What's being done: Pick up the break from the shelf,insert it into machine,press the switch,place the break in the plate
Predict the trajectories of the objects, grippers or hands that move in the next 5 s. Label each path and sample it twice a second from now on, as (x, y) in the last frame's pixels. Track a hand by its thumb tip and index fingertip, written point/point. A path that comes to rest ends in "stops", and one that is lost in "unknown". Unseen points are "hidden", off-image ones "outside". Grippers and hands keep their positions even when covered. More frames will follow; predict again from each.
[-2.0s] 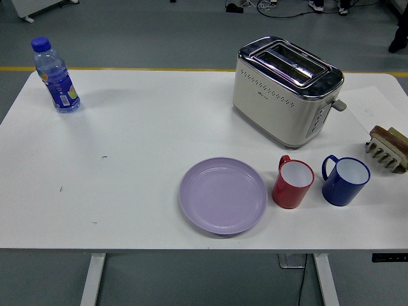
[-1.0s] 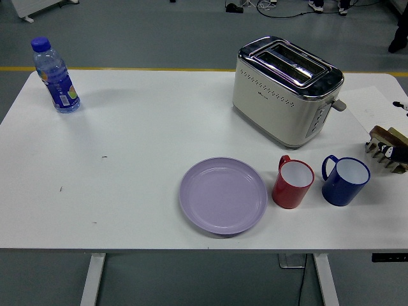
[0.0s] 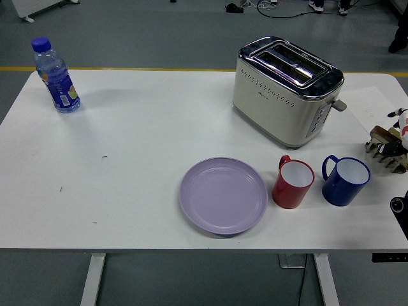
slice of bread: (389, 149) (389, 149) (391, 143) (399, 112) (401, 61) (372, 26) (322, 22) (290, 27) (289, 36) (292, 40) (294, 50)
right robot hand: (378, 145)/(389, 115) (380, 144)/(387, 126) (393, 131)/(398, 119) (407, 107)/(407, 99) outside (392, 2)/(396, 0) (337, 0)/(339, 0) (300, 4)/(304, 2) (296, 18)/(301, 8) (298, 22)/(303, 12) (301, 31)/(304, 21)

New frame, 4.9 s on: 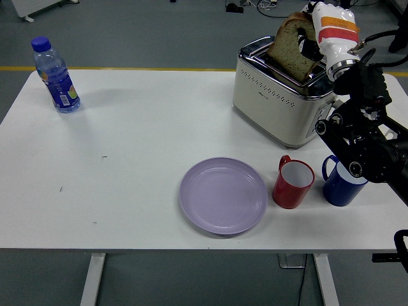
slice of bread: (294, 48) (293, 57) (284, 64) (283, 67) (284, 67) (284, 67) (284, 67) (284, 67) (284, 67) (283, 71) (282, 76)
gray toaster lever: (339, 105) (339, 105) (339, 105) (339, 106) (339, 106) (339, 106) (339, 106) (339, 106) (339, 106) (336, 110) (334, 114)
right robot hand: (301, 29)/(304, 19) (302, 40)/(305, 29) (297, 46)/(301, 12) (299, 40)/(306, 1) (355, 37)/(363, 4) (377, 69)/(375, 50) (367, 98)/(359, 88) (357, 106)/(349, 99) (351, 110)/(341, 104) (349, 115)/(339, 109) (348, 118)/(338, 112)

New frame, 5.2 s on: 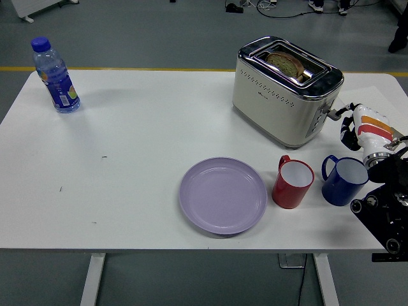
slice of bread: (281, 77) (283, 73) (284, 67) stops
gray toaster lever: (333, 115) (336, 111) (339, 106) (339, 106) (339, 106) hidden hidden hidden hidden hidden hidden
right robot hand: (347, 119)/(337, 113) (363, 110)/(355, 102) (373, 93)/(382, 71) (343, 68)/(368, 31) (303, 47)/(315, 10) (282, 56)/(289, 23) (276, 63)/(282, 33) (280, 58)/(289, 35) (284, 58)/(295, 39) (280, 58)/(288, 42) (281, 56)/(287, 43)

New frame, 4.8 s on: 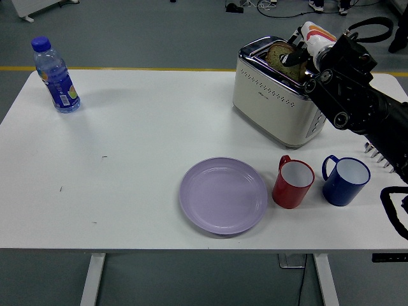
slice of bread: (284, 67) (282, 67) (273, 54) (278, 18) (266, 18) (233, 99) (213, 164) (203, 183) (203, 177) (206, 182) (211, 184)
right robot hand: (281, 57)/(289, 43) (281, 55)/(285, 43) (264, 38)/(266, 26) (279, 0)/(280, 0) (275, 11)/(281, 9) (247, 70)/(252, 58) (226, 136)/(228, 125) (214, 156)/(217, 146) (212, 151)/(213, 140) (213, 157)/(213, 146) (216, 161)/(216, 150)

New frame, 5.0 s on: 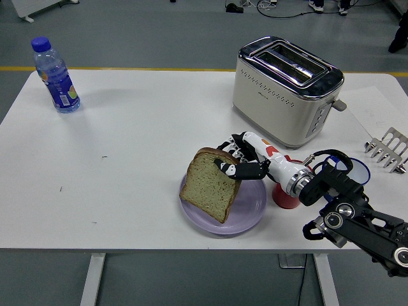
right robot hand: (216, 161)/(216, 150) (212, 170)/(212, 157) (213, 169)/(208, 156) (213, 168)/(204, 149) (212, 158)/(207, 131) (211, 126)/(209, 92) (288, 43)/(278, 25) outside outside outside outside

